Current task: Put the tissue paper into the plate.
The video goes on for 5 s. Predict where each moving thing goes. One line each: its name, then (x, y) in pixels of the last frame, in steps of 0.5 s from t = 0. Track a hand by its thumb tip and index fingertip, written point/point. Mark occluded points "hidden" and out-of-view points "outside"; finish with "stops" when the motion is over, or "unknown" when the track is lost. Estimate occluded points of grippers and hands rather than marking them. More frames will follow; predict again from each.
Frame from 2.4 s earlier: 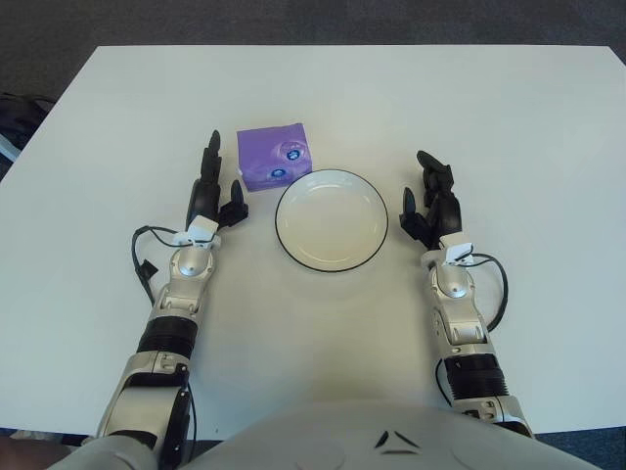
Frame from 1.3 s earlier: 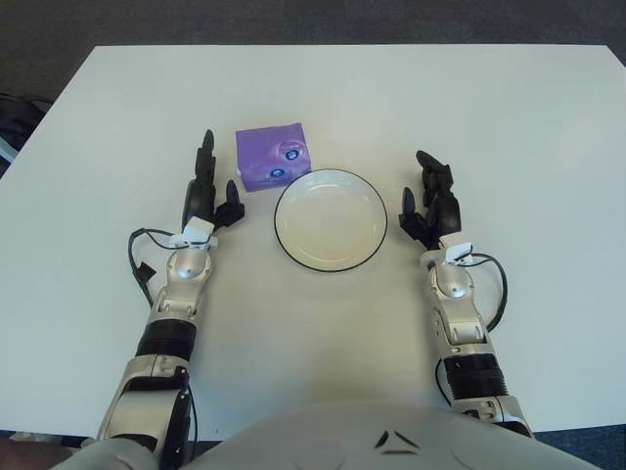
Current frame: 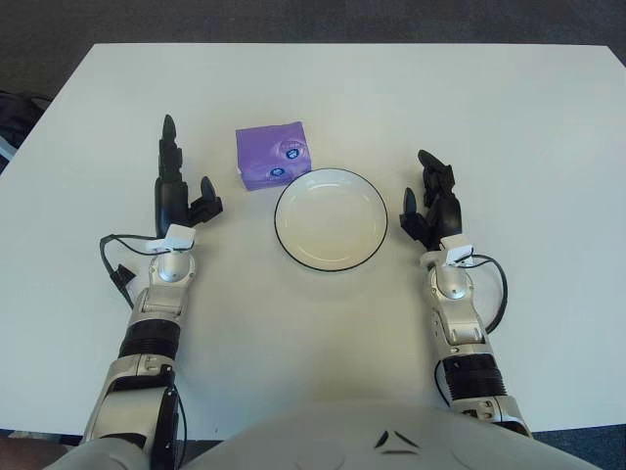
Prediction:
left robot hand: (205, 178)/(168, 117) (186, 157)/(148, 90) (199, 137)/(171, 48) (218, 129)/(202, 39) (239, 127)/(244, 35) (255, 114)/(276, 23) (258, 133)/(280, 57) (263, 146)/(290, 79) (262, 165)/(288, 110) (261, 174)/(289, 123) (261, 176)/(291, 123)

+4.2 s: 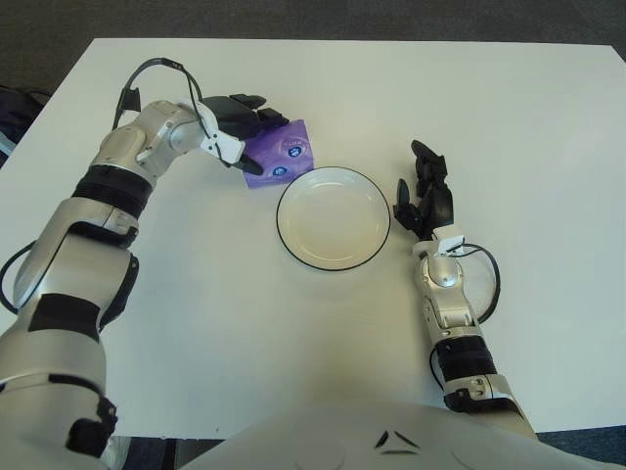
purple tissue pack: (275, 155) (276, 154) (276, 153) (277, 153) (279, 151) (281, 150) (284, 149) (286, 148) stops
left robot hand: (261, 172)/(288, 122) (261, 175)/(290, 123) (260, 177)/(292, 123) (261, 179)/(295, 123) (263, 180)/(299, 122) (265, 181)/(303, 121) (269, 182)/(306, 120) (277, 181)/(307, 120) (280, 179)/(307, 120) (281, 176)/(304, 121) (282, 172)/(302, 122)
right robot hand: (401, 180)/(413, 142) (401, 180)/(413, 142) (401, 180)/(413, 142) (401, 180)/(413, 142) (401, 180)/(413, 142) (402, 180)/(414, 143) (402, 180)/(414, 144) (404, 181)/(414, 145) (403, 182)/(413, 148) (402, 183)/(409, 151) (401, 185)/(406, 154)

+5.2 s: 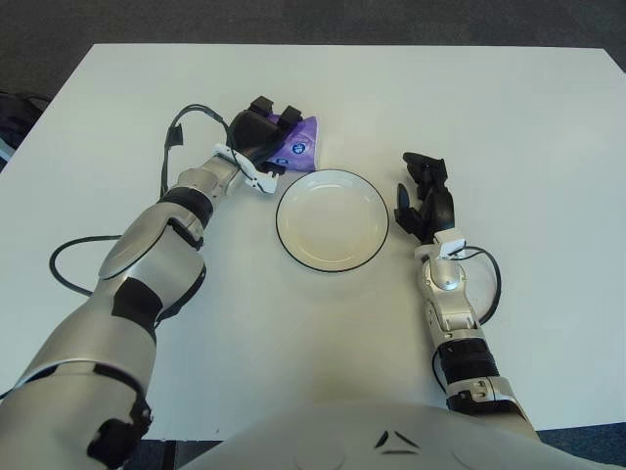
purple tissue pack: (284, 142) (281, 123) (285, 110) (310, 120) (335, 130) (355, 153) (359, 182) (345, 197) (337, 197) (330, 195) (329, 187)
left robot hand: (283, 171)/(300, 121) (285, 156)/(284, 100) (290, 145)/(277, 84) (305, 155)/(309, 90) (321, 166)/(341, 95) (331, 183)/(371, 116) (325, 203)/(384, 147) (309, 213)/(376, 168) (303, 212)/(367, 173) (297, 209)/(360, 176) (297, 202)/(357, 167)

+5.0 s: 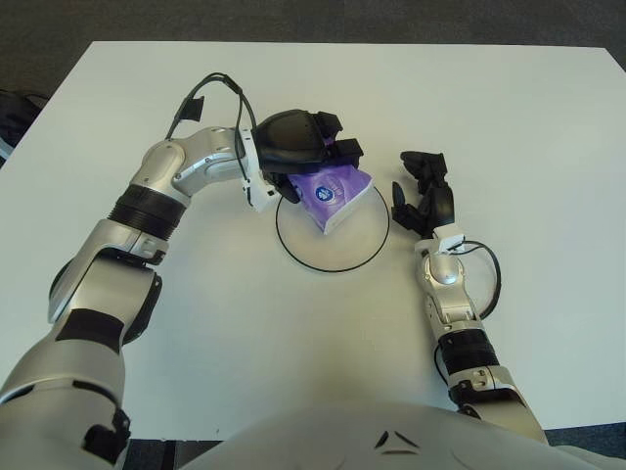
purple tissue pack: (329, 187) (334, 183) (336, 190) (337, 190) (338, 190) (337, 200) (335, 212) stops
left robot hand: (297, 202)/(357, 167) (303, 199)/(361, 162) (309, 211)/(363, 164) (311, 210)/(371, 160) (312, 210)/(372, 156) (309, 214)/(373, 158) (297, 220)/(369, 167) (285, 217)/(365, 171) (282, 209)/(362, 156) (284, 198)/(359, 133) (287, 187)/(355, 109)

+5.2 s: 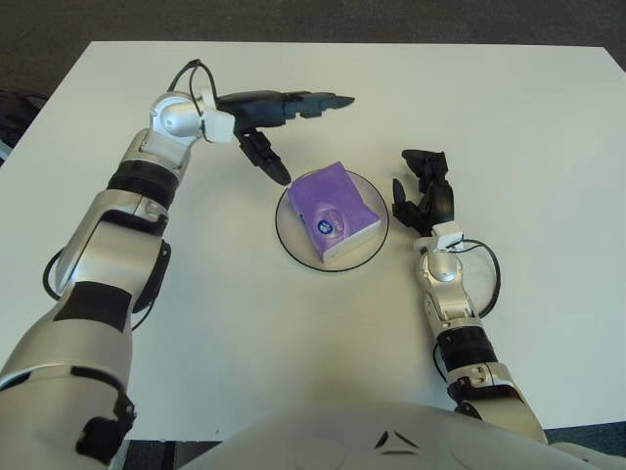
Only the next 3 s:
left robot hand: (288, 183)/(353, 100) (291, 119)/(312, 70) (280, 82)/(284, 56) (265, 109)/(265, 84) (262, 132)/(263, 107) (259, 145)/(256, 116) (261, 163)/(249, 123)

